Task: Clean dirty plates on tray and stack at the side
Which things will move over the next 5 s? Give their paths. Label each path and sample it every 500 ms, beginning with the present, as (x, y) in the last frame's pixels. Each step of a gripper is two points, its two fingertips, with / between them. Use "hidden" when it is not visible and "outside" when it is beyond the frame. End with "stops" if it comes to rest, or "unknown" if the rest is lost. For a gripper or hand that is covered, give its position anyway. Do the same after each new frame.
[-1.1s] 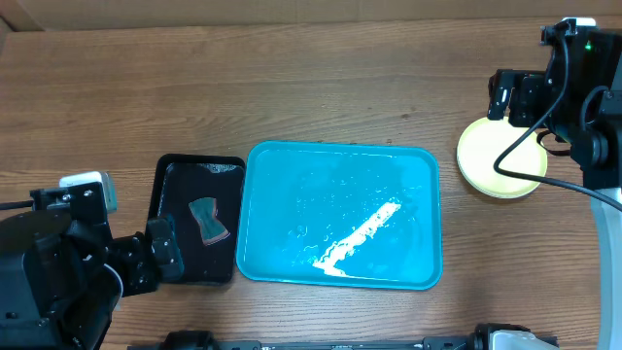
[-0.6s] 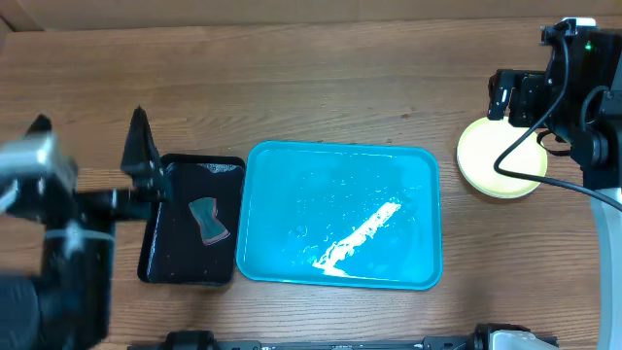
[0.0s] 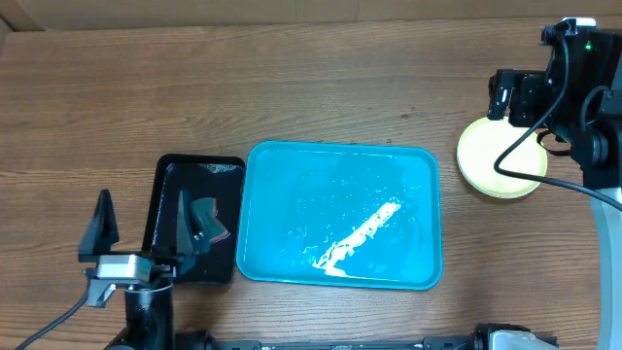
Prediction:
robot's left gripper: (111, 190)/(181, 189) (136, 191)/(197, 190) (157, 198)/(210, 195) (168, 208)/(218, 204) stops
robot's right gripper: (486, 85)/(550, 83) (486, 85)/(550, 83) (486, 85)/(550, 83) (486, 85)/(550, 83) (486, 85)/(550, 83) (486, 85)/(550, 83) (486, 85)/(550, 83) (502, 103)/(578, 97) (472, 179)/(539, 164) (450, 196)/(508, 179) (447, 199)/(500, 189)

